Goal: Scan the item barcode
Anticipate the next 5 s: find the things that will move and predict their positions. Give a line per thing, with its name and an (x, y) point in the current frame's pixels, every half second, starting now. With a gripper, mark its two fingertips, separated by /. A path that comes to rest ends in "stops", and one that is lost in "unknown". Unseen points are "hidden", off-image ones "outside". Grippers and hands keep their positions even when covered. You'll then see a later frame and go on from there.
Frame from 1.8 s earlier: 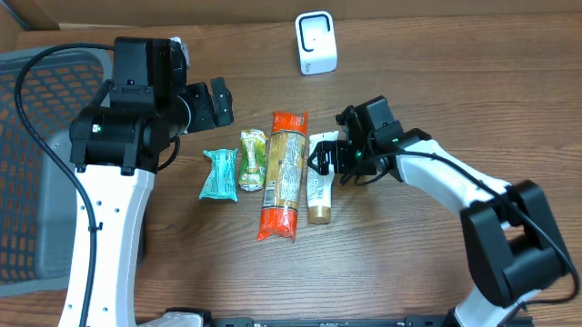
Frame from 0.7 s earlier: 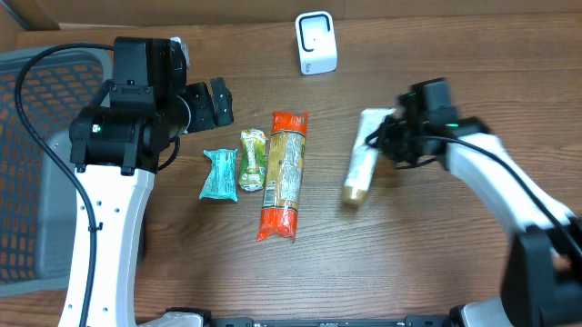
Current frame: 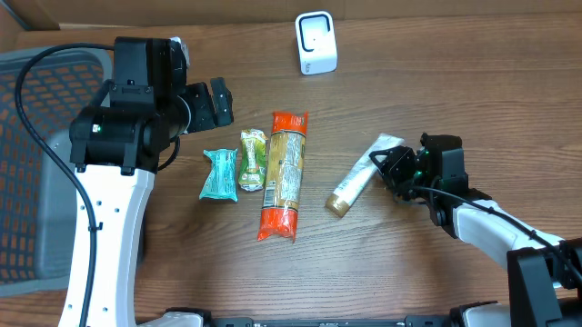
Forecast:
white tube with gold cap: (363, 174) (366, 178) (366, 178) (368, 180) (374, 191) (372, 200) (365, 187) (364, 181) (362, 176) stops
right gripper: (370, 155)/(376, 163) (366, 171)/(376, 176) (359, 157)/(375, 167) (359, 149)/(382, 161) (380, 172)/(405, 174) (363, 193)/(375, 187) (349, 190)/(356, 183) (343, 175)/(353, 173) (338, 160)/(350, 164) (342, 162)/(354, 168) (353, 175)/(361, 182)

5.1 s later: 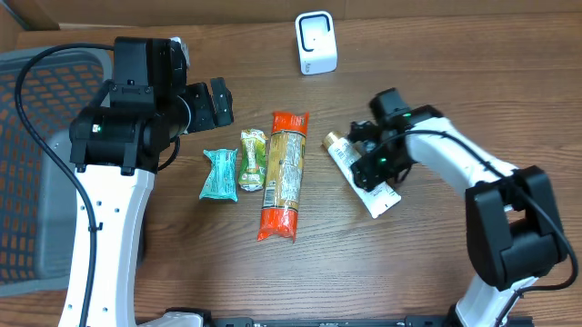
white tube with gold cap: (361, 174) (360, 175) (356, 176) (351, 174) (351, 174) (350, 174) (348, 173) (345, 172) (345, 145) (360, 118) (355, 52)
right gripper: (356, 178)/(363, 184) (362, 183)/(371, 186) (354, 191)/(362, 191) (356, 188)/(363, 190) (350, 182)/(357, 184) (344, 177)/(351, 179) (340, 174)/(348, 177) (339, 174)/(346, 176) (339, 153)/(346, 157) (354, 124)/(360, 129) (344, 45)/(353, 49)

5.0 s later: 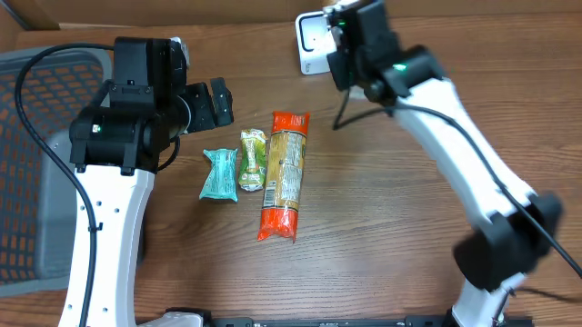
white tube with gold cap: (355, 52) (346, 35) (339, 27) (335, 38) (358, 63) (425, 103) (464, 136) (467, 143) stops
right gripper: (344, 45)/(353, 49) (338, 31)/(346, 36) (335, 25)/(342, 30) (326, 33)/(335, 37) (347, 55)/(356, 60) (420, 98)/(427, 107) (462, 130)/(467, 143) (429, 92)/(456, 123) (307, 152)/(319, 157) (286, 172)/(295, 168) (278, 171)/(286, 172)

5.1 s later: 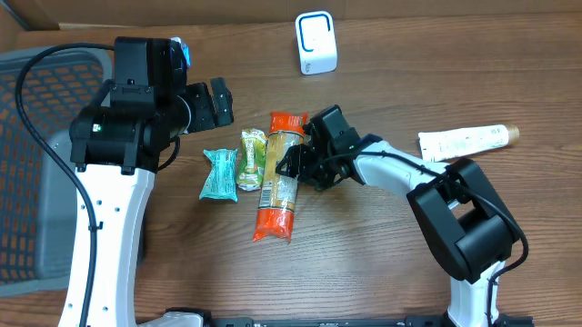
spaghetti pack with orange ends: (280, 176) (264, 182) (317, 189) (342, 192) (349, 194) (349, 194) (331, 190) (303, 184) (301, 179) (318, 148) (355, 109)
green snack packet: (252, 160) (241, 158) stops
teal packet: (219, 174) (206, 171) stops
right gripper: (276, 170)/(285, 173) (266, 185)/(274, 187) (320, 187)/(326, 183) (342, 185)/(348, 179) (342, 181)/(349, 176) (343, 183)/(351, 179) (322, 187)/(330, 188) (302, 182)/(310, 183) (303, 179)/(311, 180) (320, 150)/(328, 154) (359, 118)/(366, 123)

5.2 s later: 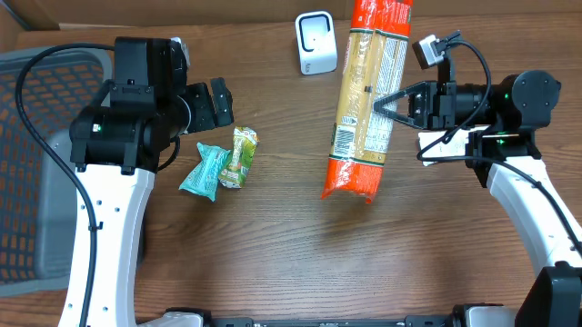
spaghetti pack with orange ends: (370, 93) (373, 105) (376, 133) hidden (338, 15) (309, 13) (314, 19) (319, 24) (375, 64) (443, 111) (511, 159)
right gripper: (374, 105)/(381, 111) (375, 111)/(382, 117) (372, 131)/(379, 135) (353, 38)/(362, 42) (335, 13)/(342, 20) (315, 12)/(321, 19) (319, 18)/(325, 24) (323, 23)/(329, 30) (377, 63)/(383, 70) (443, 112)/(449, 118) (509, 160)/(515, 167)

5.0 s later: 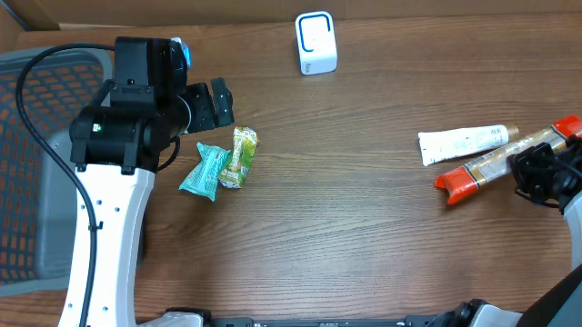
green snack packet: (239, 158) (239, 158) (239, 158) (239, 158) (239, 158) (256, 160) (286, 164) (292, 164) (292, 164) (288, 166) (283, 168)
right gripper: (509, 160)/(515, 167) (415, 149)/(426, 159) (321, 137)/(338, 150) (263, 122)/(276, 135) (240, 132)/(244, 148) (256, 146)/(259, 163) (292, 149)/(298, 166) (303, 151)/(309, 167) (290, 161)/(303, 169) (277, 170)/(296, 172) (270, 173)/(289, 174)

